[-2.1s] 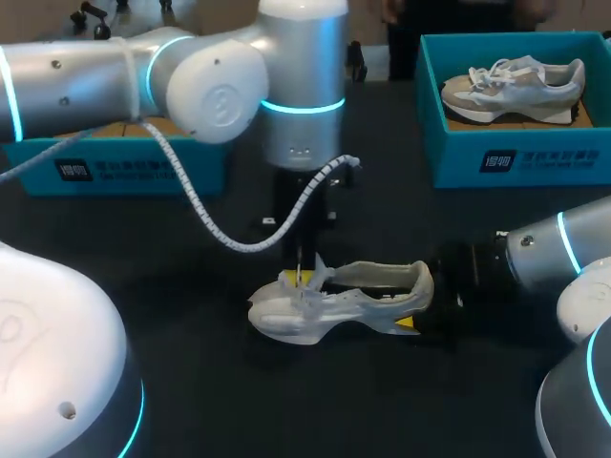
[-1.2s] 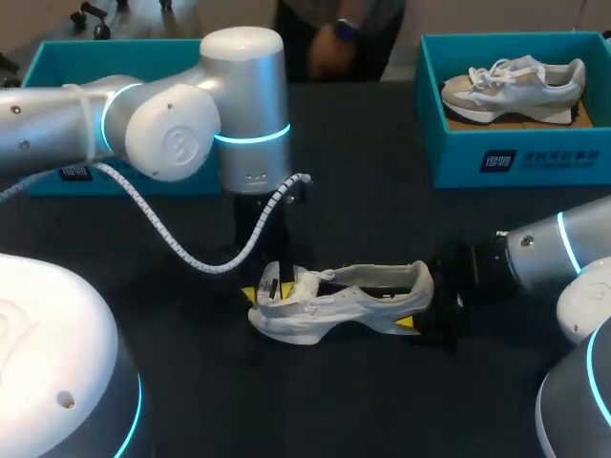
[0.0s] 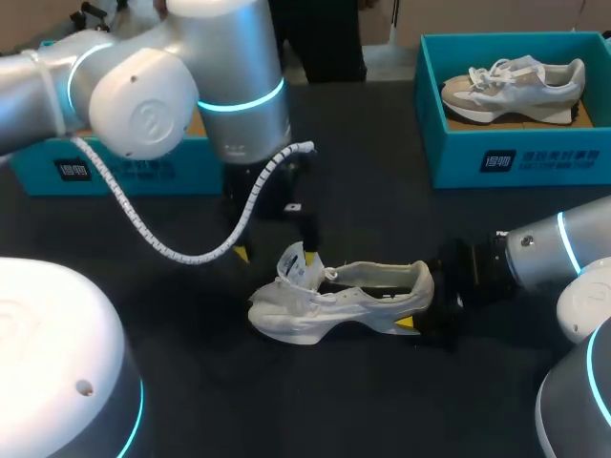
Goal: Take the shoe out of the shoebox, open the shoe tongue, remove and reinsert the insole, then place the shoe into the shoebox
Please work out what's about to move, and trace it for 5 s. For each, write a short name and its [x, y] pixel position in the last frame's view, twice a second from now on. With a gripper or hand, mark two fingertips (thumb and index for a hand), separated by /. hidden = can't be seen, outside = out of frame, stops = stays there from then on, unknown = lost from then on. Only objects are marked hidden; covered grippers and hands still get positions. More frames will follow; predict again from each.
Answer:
hand on the left: [166, 11]/[160, 17] outside outside outside outside outside outside outside outside outside [269, 38]/[259, 47]
hand on the right: [361, 5]/[368, 10] [408, 23]/[415, 31] [440, 29]/[448, 38] [449, 28]/[458, 38] [450, 29]/[459, 38] [451, 27]/[460, 37] [449, 26]/[457, 35] [445, 25]/[452, 34] [441, 24]/[447, 32] [433, 26]/[441, 34] [431, 23]/[438, 32]
robot's left gripper: [251, 260]/[305, 263] [291, 220]/[320, 235] [328, 227]/[328, 227] [342, 220]/[343, 220] [342, 223]/[342, 224] [345, 242]/[345, 243] [364, 264]/[364, 265] [379, 282]/[379, 283] [382, 292]/[382, 293] [377, 303]/[377, 304] [376, 302]/[375, 309]

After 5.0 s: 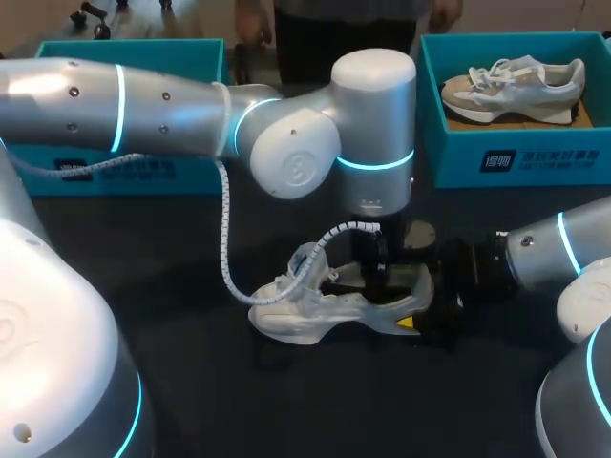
blue and black insole: [346, 302] [346, 302] [346, 302] [346, 300] [347, 296] [349, 289] [355, 285] stops
hand on the left: [269, 38]/[259, 47] [319, 67]/[314, 82] [356, 54]/[348, 64] [384, 46]/[374, 56] [397, 47]/[389, 61] [385, 59]/[379, 74] [373, 61]/[367, 77] [362, 74]/[354, 89] [358, 78]/[351, 93] [366, 84]/[357, 97] [391, 173]/[376, 189]
hand on the right: [431, 23]/[438, 32] [406, 21]/[409, 33] [488, 51]/[498, 64] [537, 71]/[551, 84] [537, 73]/[551, 86] [541, 75]/[554, 80] [543, 57]/[554, 65] [545, 15]/[554, 26] outside outside outside
robot's left gripper: [376, 302]/[375, 309] [376, 302]/[374, 313] [373, 308]/[373, 310] [372, 301]/[372, 302] [367, 288]/[367, 289] [364, 280]/[364, 281] [375, 272]/[375, 273] [389, 263]/[388, 276] [384, 254]/[381, 289] [384, 251]/[381, 298] [382, 248]/[381, 299]

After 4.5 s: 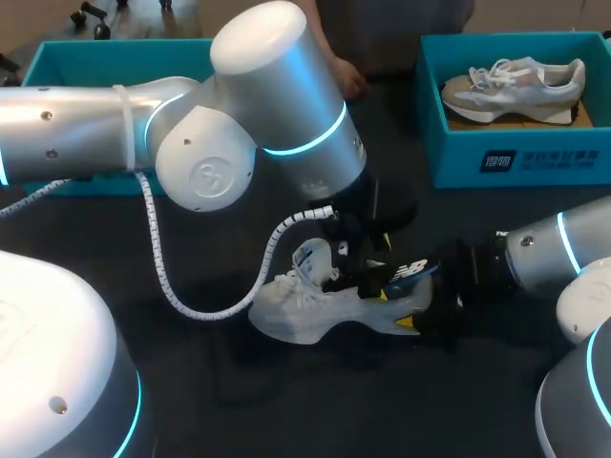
blue and black insole: [359, 288] [358, 288] [357, 288] [354, 294] [347, 300] [347, 300] hidden hidden hidden hidden hidden
hand on the left: [366, 84]/[357, 97] [391, 173]/[376, 189] [417, 261]/[394, 281] [407, 275]/[393, 295] [407, 247]/[394, 260] [416, 172]/[400, 185] [416, 74]/[405, 88] [401, 31]/[391, 46] [391, 25]/[380, 38] [394, 29]/[382, 43] [394, 31]/[383, 45]
hand on the right: outside outside outside outside outside outside [535, 10]/[544, 17] [563, 21]/[573, 28] [548, 78]/[559, 85] [547, 78]/[559, 85] outside
robot's left gripper: [384, 251]/[381, 298] [382, 248]/[381, 299] [370, 244]/[373, 301] [364, 244]/[369, 305] [359, 243]/[366, 305] [356, 248]/[364, 310] [365, 250]/[374, 310] [369, 249]/[379, 306] [377, 256]/[384, 290] [378, 257]/[385, 287] [377, 270]/[378, 273]

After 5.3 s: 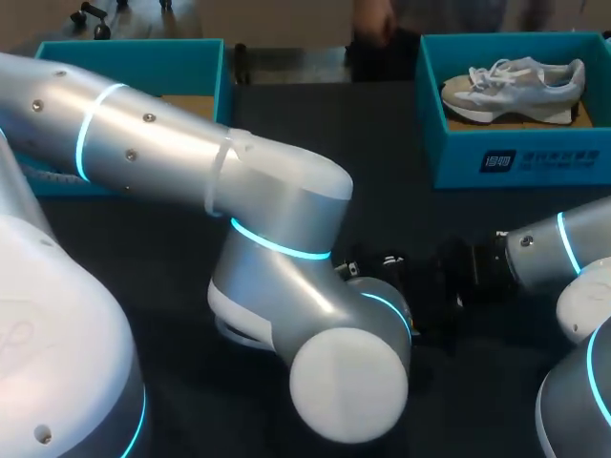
blue and black insole: hidden [351, 290] [358, 287] [364, 284] [367, 284] [368, 284] [368, 283] [369, 281] [381, 271] [409, 250] [445, 211]
hand on the left: [393, 31]/[383, 44] [359, 24]/[349, 36] [299, 10]/[291, 17] outside outside outside outside outside outside outside outside
hand on the right: [524, 24]/[533, 32] [511, 23]/[519, 32] [445, 13]/[452, 21] [384, 12]/[393, 20] outside outside outside outside outside outside outside
robot's left gripper: [379, 273]/[380, 275] [371, 266]/[372, 269] [385, 263]/[386, 266] [395, 264]/[397, 269] [383, 240]/[402, 282] [385, 245]/[399, 280] [393, 255]/[402, 278] [399, 265]/[400, 268] [404, 247]/[406, 250] [436, 225]/[438, 228] [467, 187]/[469, 190]

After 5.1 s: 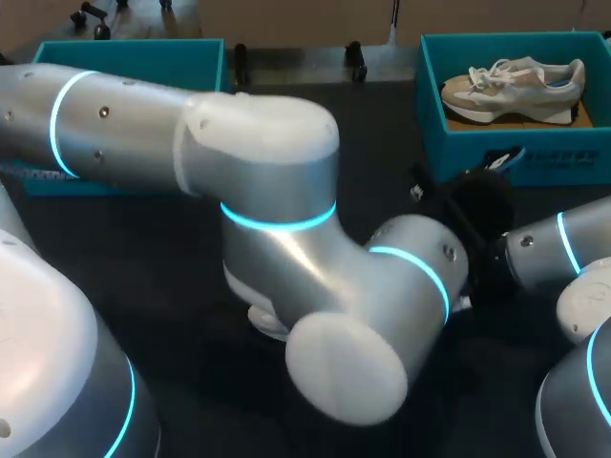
blue and black insole: [453, 202] [478, 153] [483, 134] [487, 114] [492, 95] [497, 88] [492, 91] [475, 98] [448, 104] [421, 110] [405, 113]
robot's left gripper: [472, 179]/[474, 182] [492, 136]/[494, 139] [511, 93]/[513, 96] [509, 49]/[512, 51] [515, 44]/[518, 46] [525, 42]/[527, 44] [522, 49]/[524, 50] [495, 44]/[497, 45] [450, 48]/[451, 48] [422, 54]/[423, 54] [424, 53]/[425, 53]

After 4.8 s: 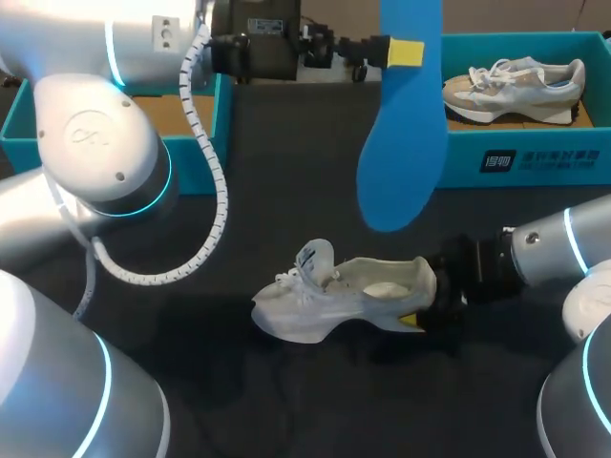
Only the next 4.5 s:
blue and black insole: [405, 114] [406, 111] [407, 109] [409, 107] [403, 112] [389, 123] [377, 141] stops
robot's left gripper: [421, 53]/[422, 53] [425, 52]/[426, 52] [426, 50]/[427, 50] [423, 41]/[424, 41] [416, 43]/[417, 43] [393, 59]/[394, 59] [381, 78]/[381, 78] stops
robot's right gripper: [402, 320]/[403, 282] [401, 324]/[402, 280] [401, 324]/[401, 281] [405, 319]/[405, 276] [407, 316]/[410, 273] [408, 312]/[414, 268] [411, 311]/[417, 266] [412, 310]/[418, 265] [410, 302]/[420, 259] [410, 299]/[419, 254]

